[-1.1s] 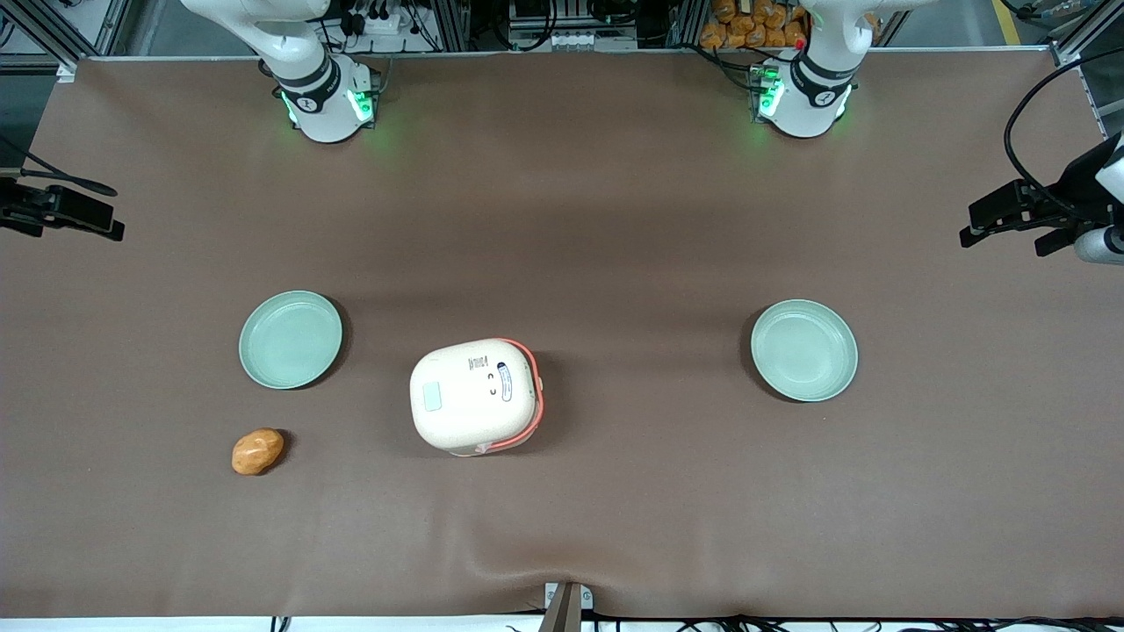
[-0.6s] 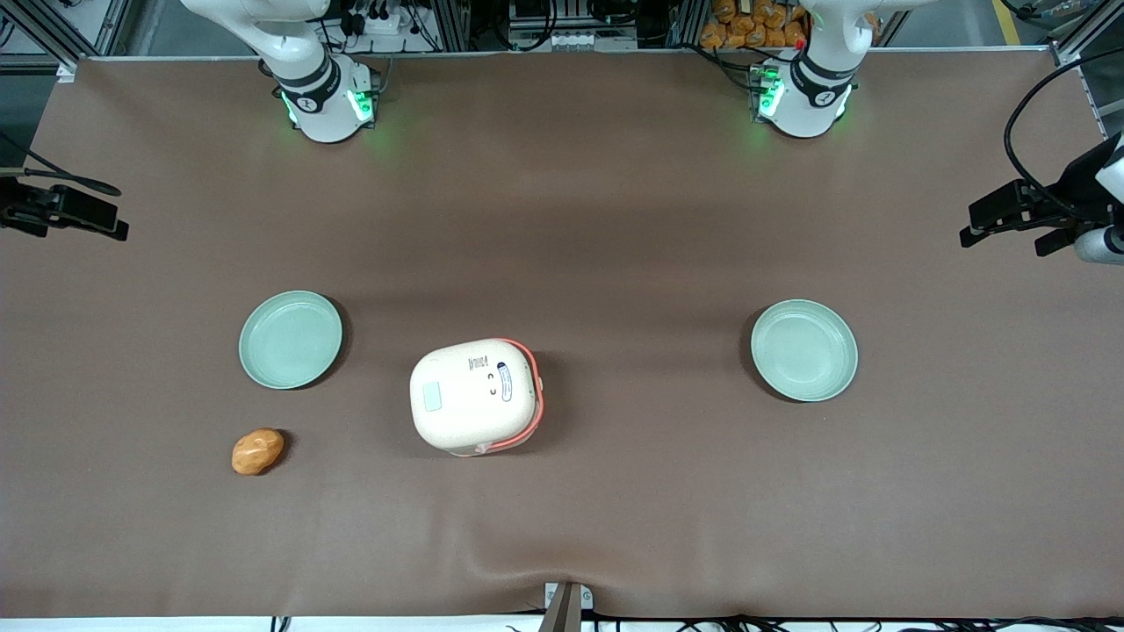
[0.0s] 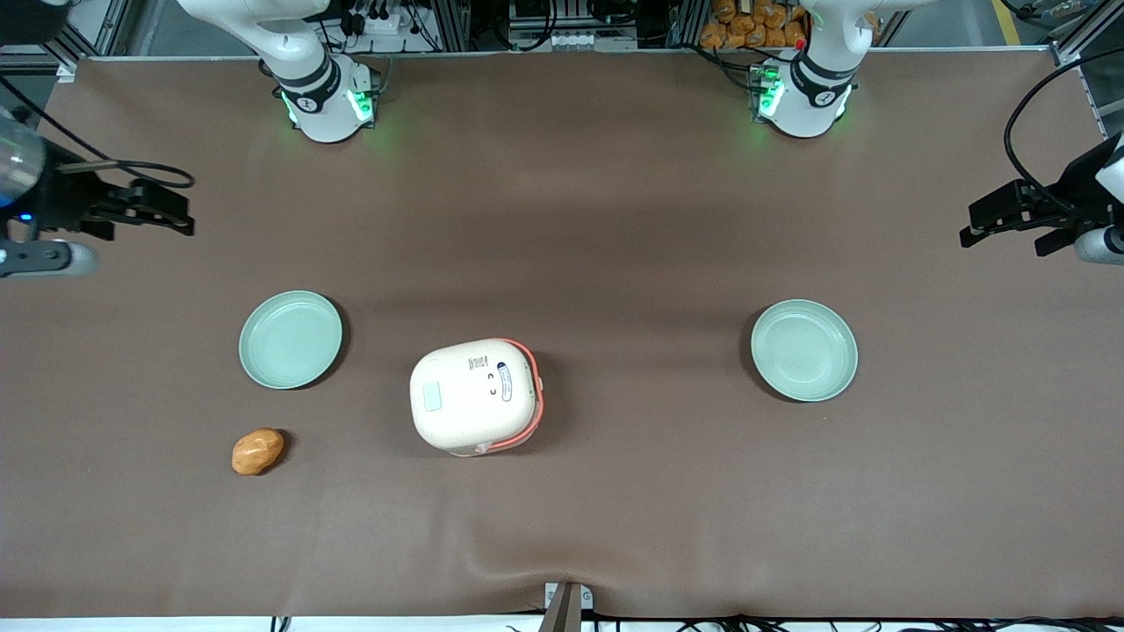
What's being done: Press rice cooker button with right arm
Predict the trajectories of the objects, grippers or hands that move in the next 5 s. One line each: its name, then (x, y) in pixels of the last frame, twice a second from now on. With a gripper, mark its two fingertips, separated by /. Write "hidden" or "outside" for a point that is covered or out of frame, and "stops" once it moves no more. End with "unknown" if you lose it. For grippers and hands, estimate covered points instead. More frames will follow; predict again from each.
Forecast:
gripper: (117, 234)/(190, 229) (221, 287)/(292, 278) (332, 318)/(377, 310) (382, 342)/(411, 336) (414, 381)/(420, 380) (436, 393)/(440, 392) (434, 395)/(438, 394) (431, 399)/(436, 398) (432, 400)/(436, 399) (432, 400)/(436, 399) (426, 391)/(432, 390)

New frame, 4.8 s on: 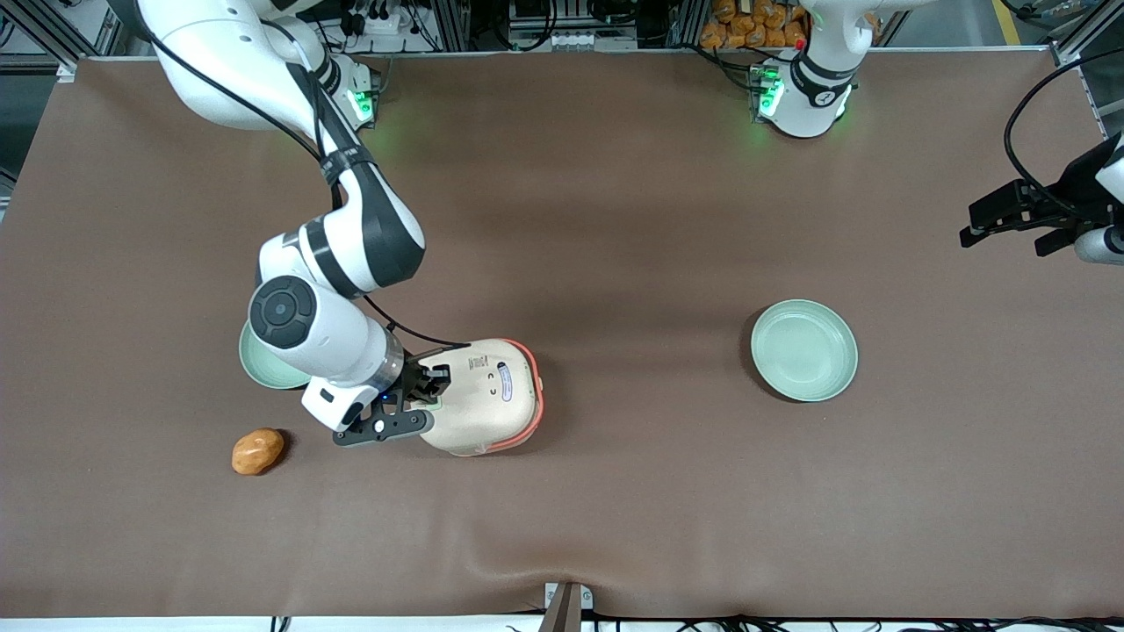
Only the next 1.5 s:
gripper: (429, 399)/(435, 398) (400, 362)/(418, 358) (244, 290)/(307, 280) (116, 231)/(187, 228)

